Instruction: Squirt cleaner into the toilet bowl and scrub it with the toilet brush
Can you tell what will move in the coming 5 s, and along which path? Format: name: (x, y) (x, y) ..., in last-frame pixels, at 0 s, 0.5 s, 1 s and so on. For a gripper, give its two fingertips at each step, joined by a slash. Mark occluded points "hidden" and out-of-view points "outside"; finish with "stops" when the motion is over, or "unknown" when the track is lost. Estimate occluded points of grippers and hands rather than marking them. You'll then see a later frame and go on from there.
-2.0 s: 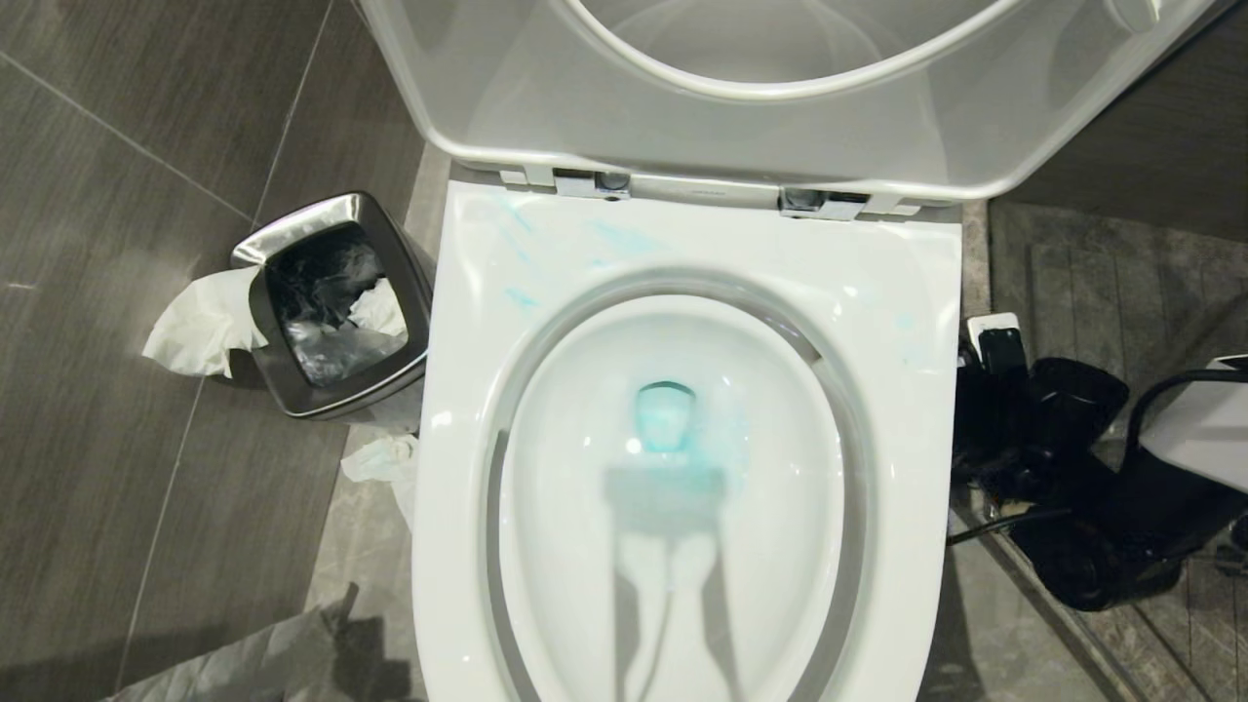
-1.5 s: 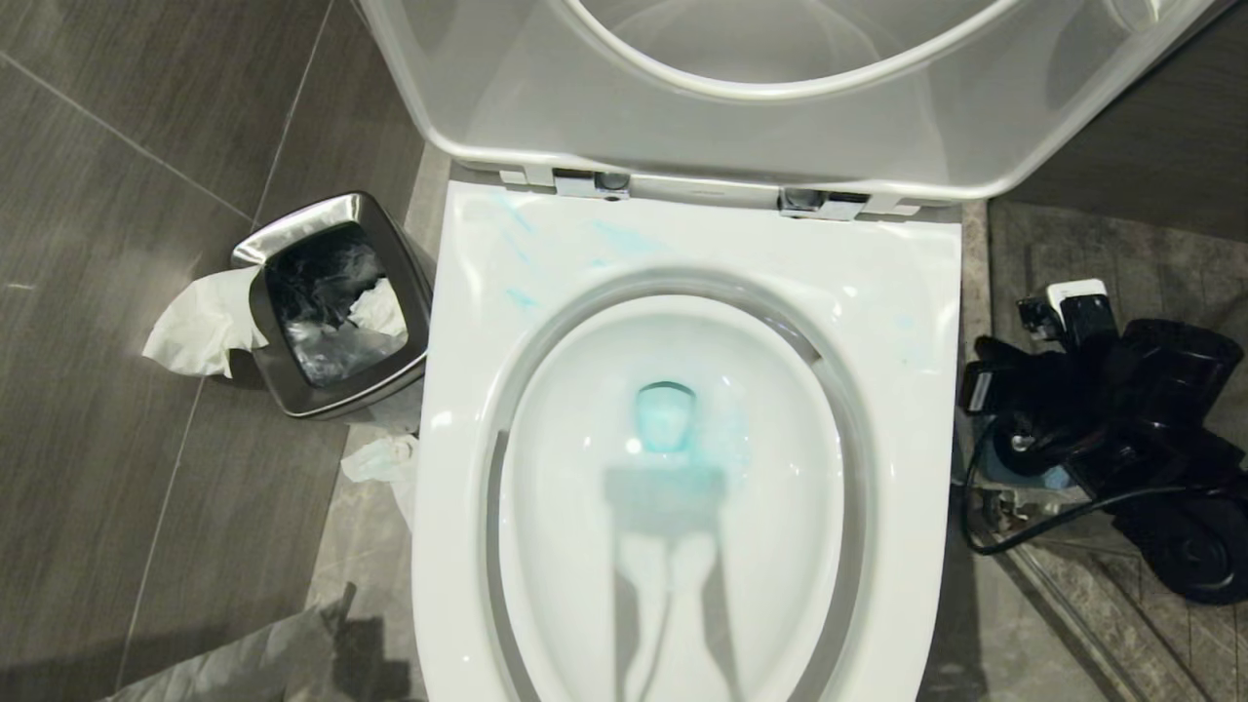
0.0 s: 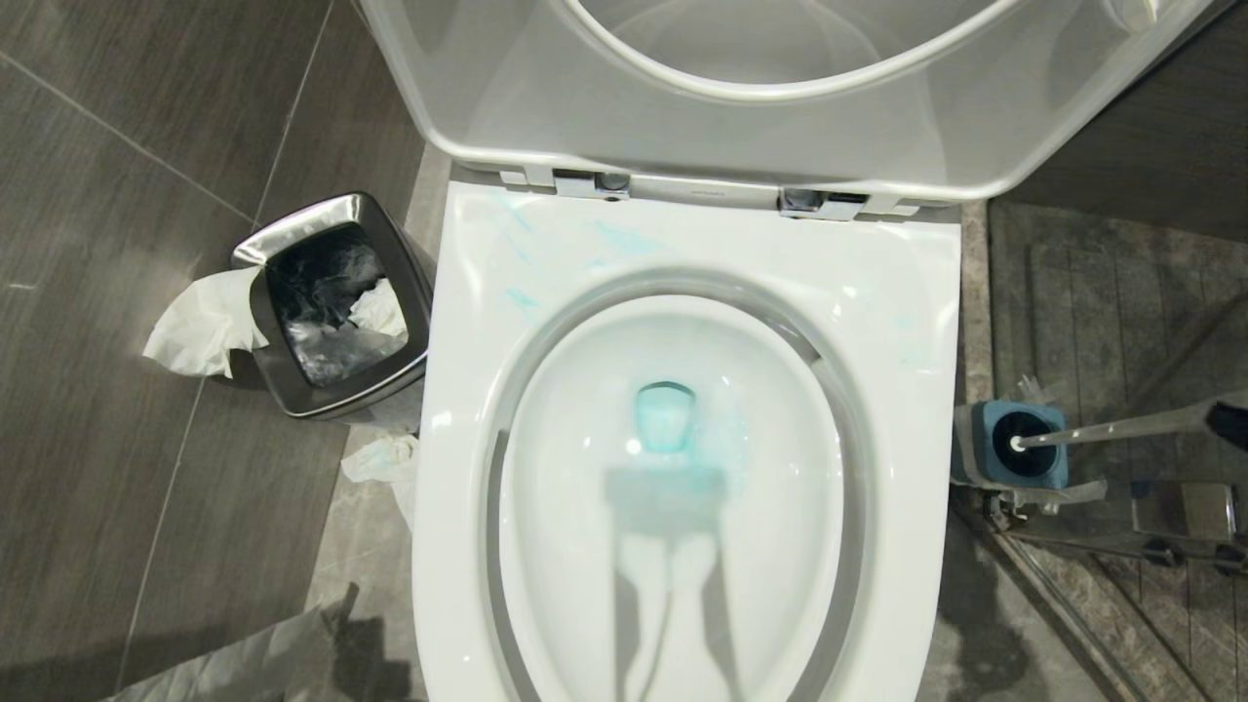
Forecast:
robot's right gripper: (1219, 416)/(1221, 416) (1238, 588)/(1239, 586) (1162, 686)/(1164, 684) (1171, 624)/(1173, 624) (1160, 619)/(1162, 618) (1135, 627)/(1177, 615) (1108, 591)/(1193, 579) (1088, 542)/(1188, 536) (1064, 486)/(1167, 484) (1062, 433)/(1170, 424) (1059, 420)/(1170, 411)

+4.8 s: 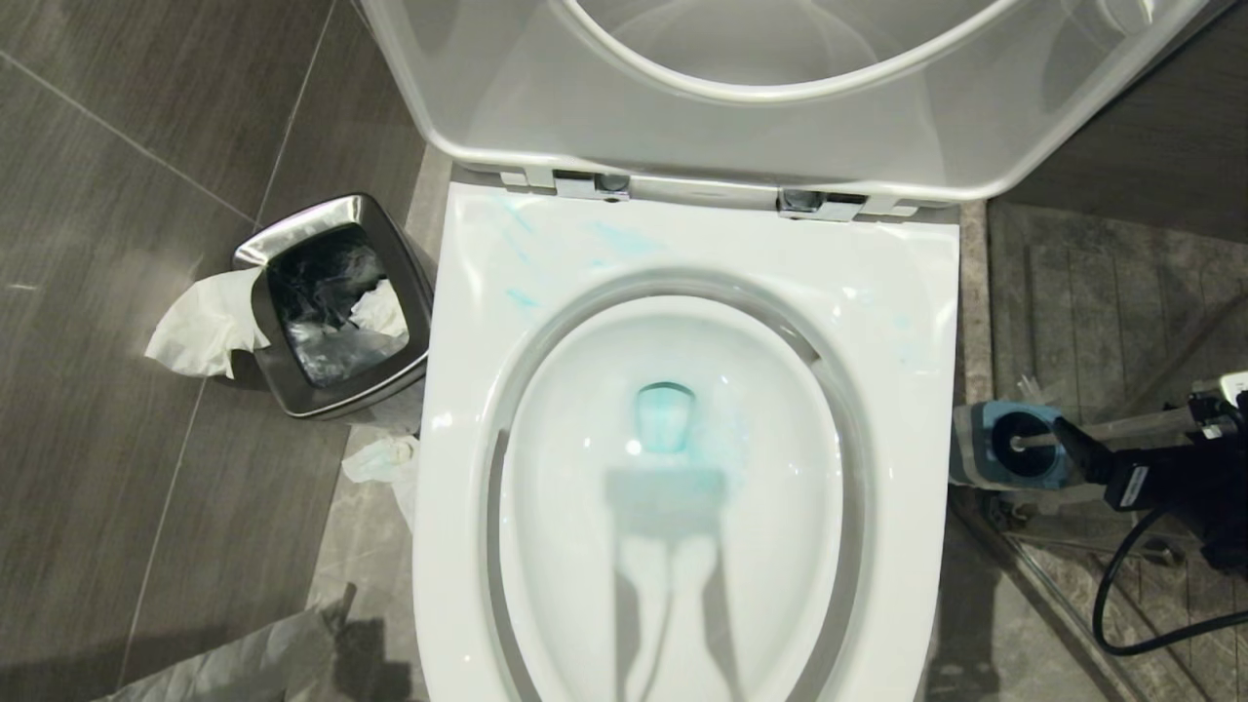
toilet brush with white handle: (1119, 431) (1119, 431) (1118, 427) (1116, 422) (1115, 408) (1115, 399) (1117, 389) (1118, 381) (1124, 373) (1133, 364) (1142, 359)
robot's right gripper: (1059, 427)/(1168, 417) (1073, 409)/(1188, 404) (1086, 389)/(1196, 403) (1079, 371)/(1186, 386) (1074, 369)/(1144, 377) (1099, 377)/(1117, 377) (1105, 377)/(1123, 377) (1130, 349)/(1148, 349) (1175, 322)/(1195, 322) (1236, 279)/outside outside

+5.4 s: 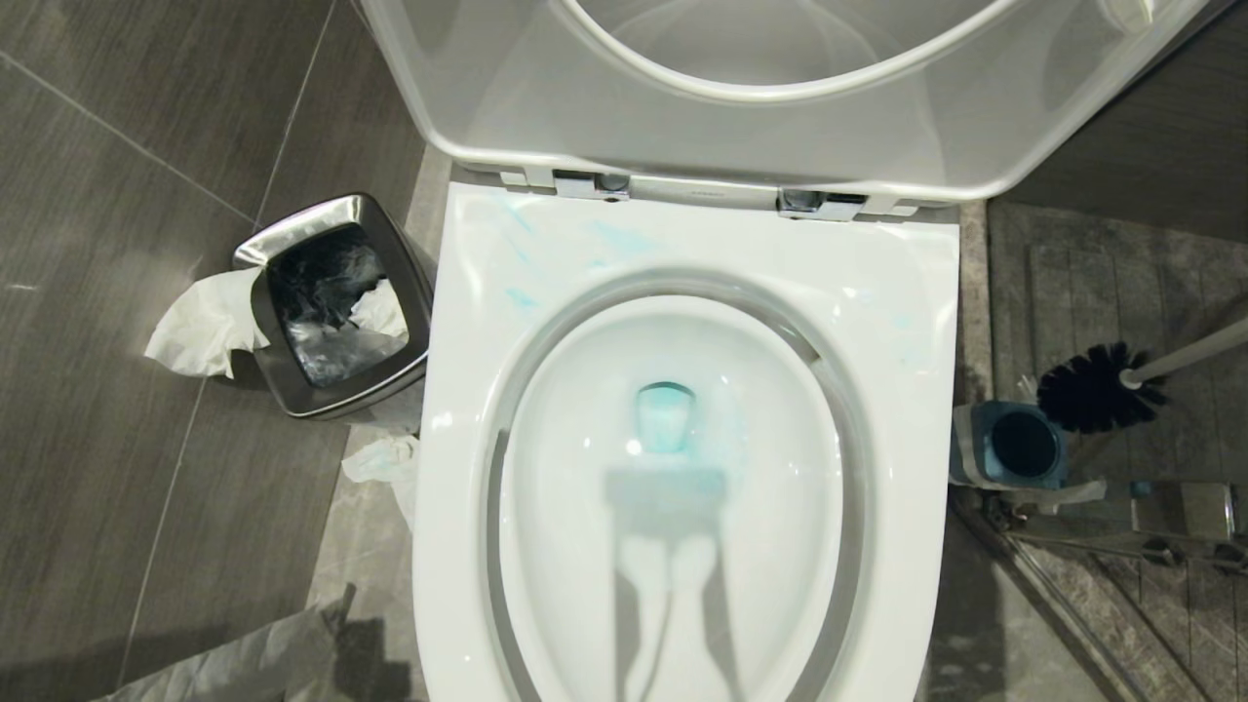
toilet brush with white handle: (1147, 367) (1147, 362) (1153, 344) (1152, 321) (1147, 307) (1142, 300) (1130, 287) (1097, 257) (1064, 233) (1032, 238) (954, 261)
robot's right gripper: outside outside outside outside outside outside outside outside (1181, 64)/(1206, 66) (1107, 99)/(1131, 100) (976, 158)/(999, 156)

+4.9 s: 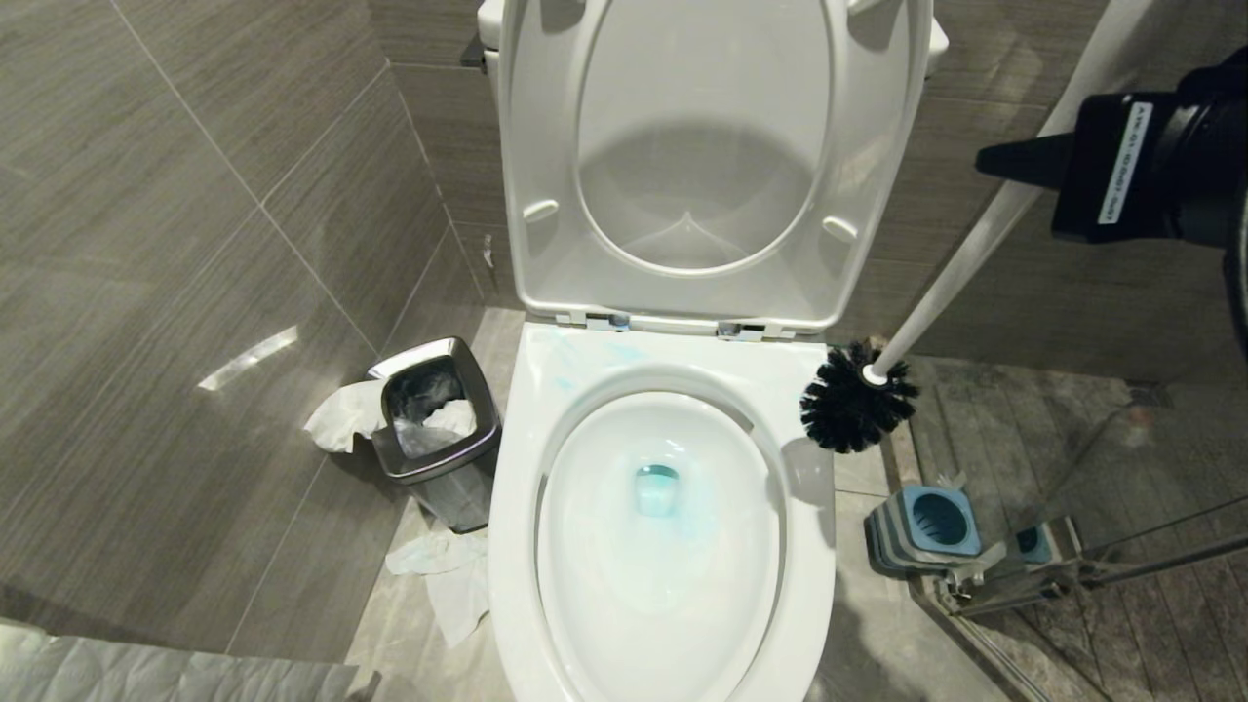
toilet brush with white handle: (969, 253) (854, 310) (782, 329) (727, 335) (702, 335) (696, 365) (661, 394) (663, 398) (665, 403) (665, 410) (659, 425)
robot's right gripper: (990, 153)/(1013, 152) (878, 181)/(900, 179) (756, 249)/(777, 245) (715, 278)/(736, 275) (696, 268)/(716, 266) (688, 298)/(706, 296) (645, 341)/(661, 339) (644, 360)/(659, 358) (646, 379)/(660, 377) (671, 321)/(689, 320) (664, 349)/(679, 348)

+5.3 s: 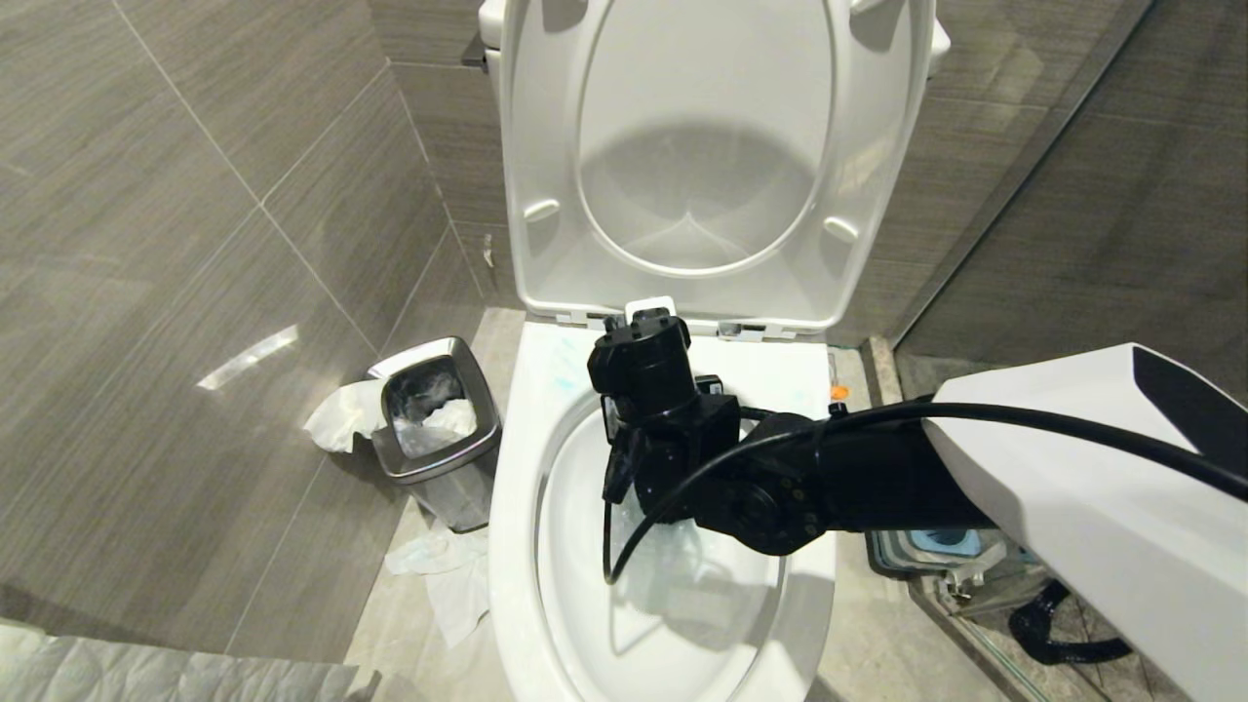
toilet brush with white handle: (655, 435) (670, 409) (674, 399) (670, 379) (630, 391) (602, 448) (614, 503) (654, 492) (693, 481) (710, 492) (717, 510)
robot's right gripper: (652, 380)/(666, 378) (665, 344)/(680, 343) (675, 320)/(691, 318) (667, 305)/(682, 303) (620, 314)/(635, 312) (575, 351)/(590, 347) (568, 455)/(586, 450) (653, 460)/(672, 455) (696, 405)/(714, 402) (630, 343)/(646, 341) (585, 410)/(601, 406)

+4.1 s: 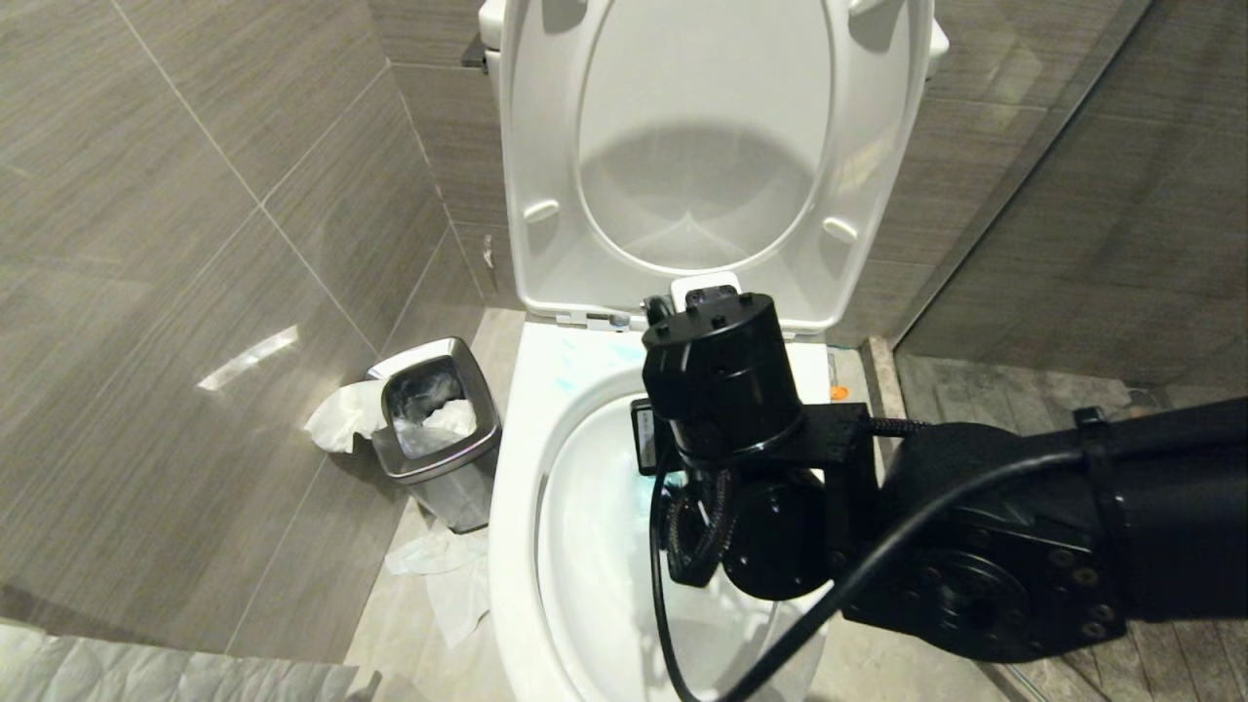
toilet brush with white handle: (704, 478) (712, 497) (719, 515) (720, 516) (691, 445) (654, 400) (622, 465) (702, 533) (744, 455) (687, 367) (608, 407)
robot's right gripper: (683, 387)/(700, 384) (607, 341)/(623, 339) (604, 433)/(620, 429) (738, 435)/(755, 432) (729, 350)/(745, 350) (650, 326)/(664, 326) (591, 402)/(606, 400) (682, 459)/(699, 456) (757, 389)/(773, 388) (691, 288)/(706, 288) (583, 333)/(598, 330)

